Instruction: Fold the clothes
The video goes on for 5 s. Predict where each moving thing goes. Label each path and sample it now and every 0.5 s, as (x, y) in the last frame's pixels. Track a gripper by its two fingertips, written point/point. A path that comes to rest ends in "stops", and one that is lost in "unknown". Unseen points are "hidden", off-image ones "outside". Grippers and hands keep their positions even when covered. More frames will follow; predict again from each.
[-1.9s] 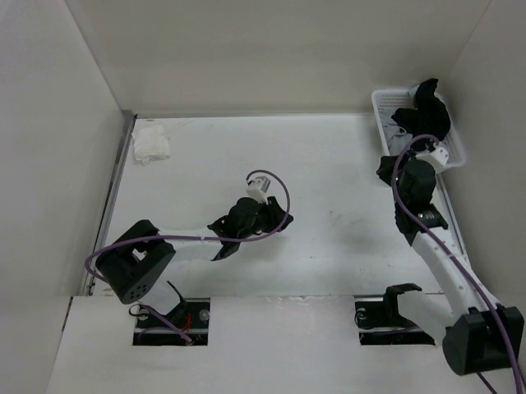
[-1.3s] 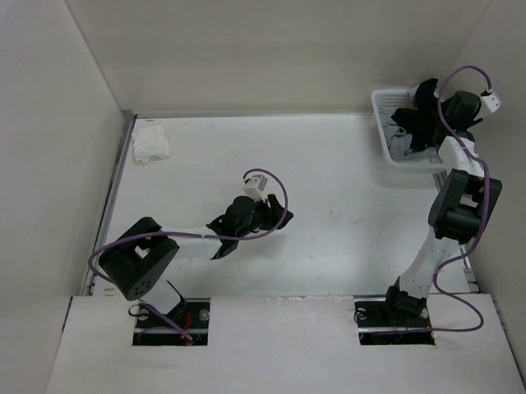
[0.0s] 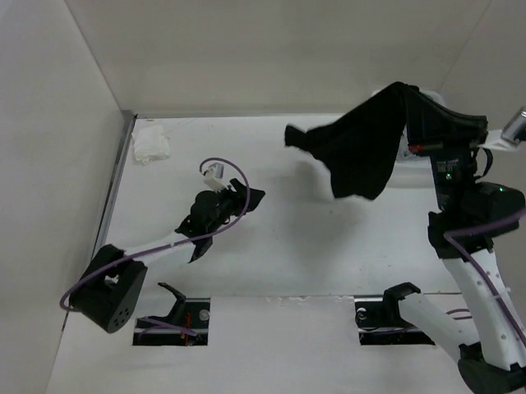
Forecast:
black tank top: (360, 146) (314, 236) (306, 216) (303, 221) (299, 224) (299, 224) (297, 220) (296, 221) (293, 225) stops
robot's left gripper: (253, 194)/(262, 191) (232, 198)/(242, 194) (259, 212)/(271, 210) (279, 212)/(290, 212) (260, 202)/(271, 198) (271, 205)/(279, 201) (273, 196)/(278, 192) (272, 196)/(277, 192) (267, 194)/(274, 190) (259, 205)/(267, 200) (262, 197)/(265, 194)
robot's right gripper: (411, 85)/(411, 85) (307, 155)/(307, 155) (301, 134)/(301, 134) (305, 162)/(306, 162) (303, 217)/(309, 220) (302, 215)/(305, 219) (303, 213)/(304, 214) (307, 210)/(307, 210) (323, 203)/(323, 203) (325, 249)/(325, 249) (348, 224)/(348, 224)

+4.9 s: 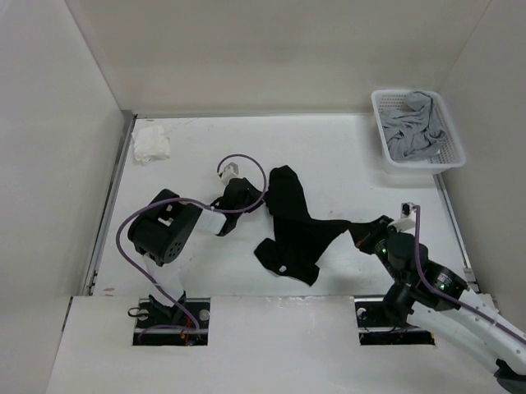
black tank top: (294, 229) (290, 225) (286, 224) (286, 224) (287, 224) (288, 225) (289, 225) (293, 223) (286, 176) (273, 108) (266, 79)
robot's left gripper: (262, 196)/(265, 194) (240, 180)/(244, 178) (219, 212)/(229, 207) (229, 194)/(237, 191) (233, 193)/(238, 191) (232, 195)/(238, 193) (232, 198)/(234, 197) (218, 181)/(220, 180) (203, 125)/(205, 123) (135, 13)/(136, 11) (176, 148)/(177, 147)
robot's right gripper: (349, 223)/(349, 223) (347, 222)/(347, 222) (342, 230)/(342, 230) (341, 229)/(341, 229) (338, 224)/(338, 224) (338, 221)/(338, 221) (342, 215)/(342, 215) (355, 200)/(355, 200) (332, 131)/(332, 131) outside (348, 157)/(348, 157)

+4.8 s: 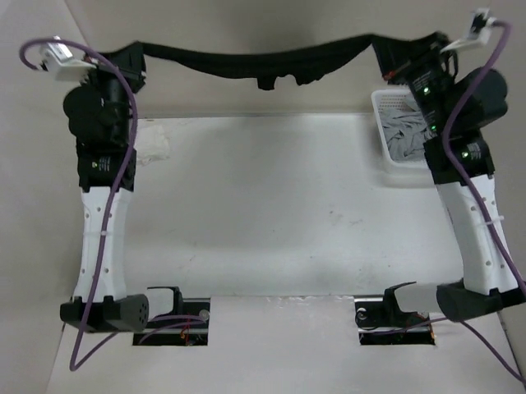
black tank top: (265, 64) (268, 108) (270, 152) (273, 190) (273, 185) (273, 180) (272, 178) (271, 178) (270, 185) (267, 216) (266, 233)
robot's left gripper: (138, 43)/(140, 42) (180, 204)/(181, 203) (188, 213)/(190, 211) (203, 133)/(205, 132) (201, 172)/(207, 166) (204, 212)/(210, 205) (202, 204)/(203, 202) (204, 202)/(205, 201) (199, 185)/(200, 184) (161, 171)/(162, 170) (198, 195)/(200, 194)
robot's right gripper: (376, 35)/(376, 35) (337, 217)/(337, 217) (325, 245)/(325, 245) (341, 146)/(341, 146) (334, 161)/(336, 163) (332, 202)/(336, 204) (333, 213)/(339, 218) (327, 217)/(329, 218) (333, 202)/(333, 202) (381, 187)/(381, 187) (327, 183)/(327, 183)

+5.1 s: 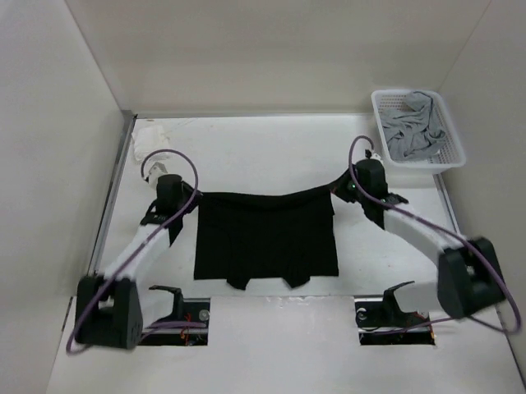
black tank top: (266, 236) (263, 177) (264, 184) (263, 188) (262, 191) (266, 193) (273, 194) (257, 194) (251, 194) stops
robot's left gripper: (197, 192)/(199, 191) (195, 148)/(196, 147) (194, 176)/(195, 175) (188, 206)/(190, 202) (203, 190)/(207, 186) (225, 192)/(229, 190) (226, 194)/(230, 191) (205, 190)/(208, 187) (210, 194)/(214, 190) (195, 204)/(203, 196) (176, 218)/(185, 207)
robot's right gripper: (329, 184)/(329, 184) (331, 144)/(331, 144) (336, 175)/(336, 175) (326, 208)/(326, 208) (321, 196)/(327, 202) (330, 203)/(330, 203) (301, 168)/(301, 168) (237, 181)/(237, 181) (252, 193)/(252, 193) (319, 208)/(324, 209) (331, 201)/(342, 205)

